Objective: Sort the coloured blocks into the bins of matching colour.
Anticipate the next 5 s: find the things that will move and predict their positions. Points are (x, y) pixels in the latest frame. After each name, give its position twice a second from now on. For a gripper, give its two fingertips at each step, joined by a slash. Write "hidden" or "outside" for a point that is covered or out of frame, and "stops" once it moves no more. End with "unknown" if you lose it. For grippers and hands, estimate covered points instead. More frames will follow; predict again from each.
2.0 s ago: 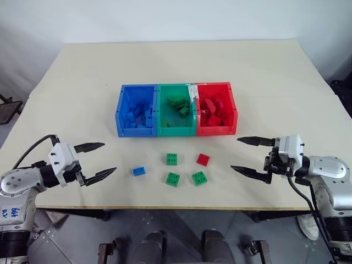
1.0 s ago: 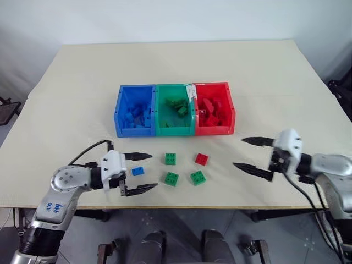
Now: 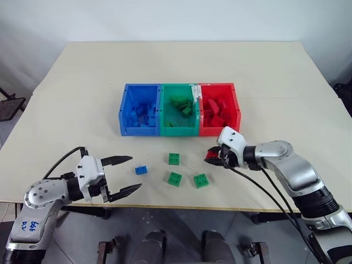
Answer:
red block: (212, 156) (217, 139) (222, 119) (216, 119) (219, 119) (217, 119) hidden hidden hidden (217, 119) (219, 120)
green block: (201, 180) (200, 180) (199, 180) (194, 179) (196, 180) (194, 178) (172, 108) (172, 117) (173, 116) (175, 116) (178, 116)
green block: (174, 179) (174, 180) (173, 180) (168, 179) (169, 180) (168, 180) (167, 181) (167, 181) (167, 181) (168, 180) (171, 180)
green block: (174, 159) (173, 159) (172, 160) (166, 160) (168, 160) (167, 160) (165, 161) (165, 161) (166, 160) (167, 160) (169, 159)
blue block: (141, 170) (140, 171) (139, 171) (134, 173) (136, 173) (134, 173) (132, 174) (131, 174) hidden hidden hidden
left gripper: (133, 158)/(142, 184) (129, 148)/(140, 172) (124, 138)/(138, 160) (148, 150)/(152, 177) (138, 168)/(140, 199) (136, 171)/(141, 202) (118, 160)/(131, 183) (111, 158)/(126, 179) (135, 165)/(142, 190) (158, 172)/(157, 202) (168, 170)/(168, 193)
right gripper: (207, 150)/(204, 160) (218, 126)/(209, 140) (232, 96)/(215, 114) (277, 158)/(267, 184) (205, 167)/(207, 195) (191, 173)/(193, 185) (174, 103)/(168, 116) (178, 90)/(167, 113) (208, 121)/(202, 148) (239, 153)/(236, 182) (243, 161)/(239, 191)

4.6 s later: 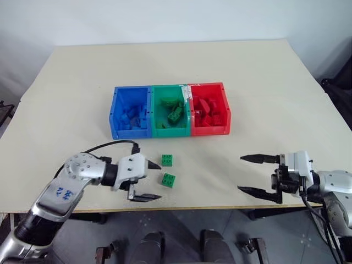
red block: (217, 119) (220, 120) (223, 121) (225, 121) (221, 120) (221, 120) (221, 120) (220, 120) (220, 120) (223, 120) (217, 119)
green block: (175, 116) (178, 116) (181, 116) (183, 117) (181, 118) (181, 119) (181, 119) (181, 119) (181, 119) (183, 119) (178, 119)
green block: (168, 180) (171, 180) (174, 180) (183, 108) (167, 113) (167, 113) (166, 113) (166, 113) (166, 113) (168, 113) (162, 112)
green block: (167, 160) (170, 159) (173, 158) (174, 158) (171, 158) (171, 158) (171, 158) (171, 158) (164, 146) (155, 113) (169, 113)
left gripper: (162, 168)/(162, 196) (169, 171)/(169, 192) (177, 174)/(177, 187) (179, 103)/(189, 115) (169, 91)/(186, 108) (106, 130)/(120, 150) (124, 144)/(133, 161) (155, 150)/(159, 163) (165, 141)/(168, 151) (156, 103)/(165, 113) (150, 104)/(163, 119)
right gripper: (240, 158)/(237, 187) (244, 162)/(239, 192) (247, 167)/(241, 196) (249, 133)/(232, 157) (250, 129)/(232, 152) (230, 139)/(222, 167) (234, 149)/(227, 176) (244, 156)/(235, 182) (248, 151)/(237, 177) (244, 132)/(229, 156) (236, 133)/(223, 158)

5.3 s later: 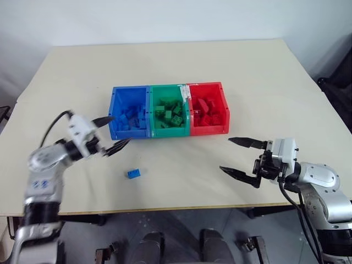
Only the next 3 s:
blue block: (134, 174) (134, 174) (135, 173) (131, 146) (127, 111) (132, 119) (134, 119)
left gripper: (115, 118)/(131, 139) (124, 136)/(136, 157) (132, 154)/(141, 175) (129, 139)/(136, 151) (122, 106)/(132, 112) (115, 110)/(130, 122) (85, 144)/(101, 163)
right gripper: (228, 139)/(219, 167) (229, 146)/(223, 174) (230, 153)/(226, 181) (230, 148)/(224, 176) (230, 134)/(218, 159) (229, 130)/(216, 154) (231, 144)/(224, 172)

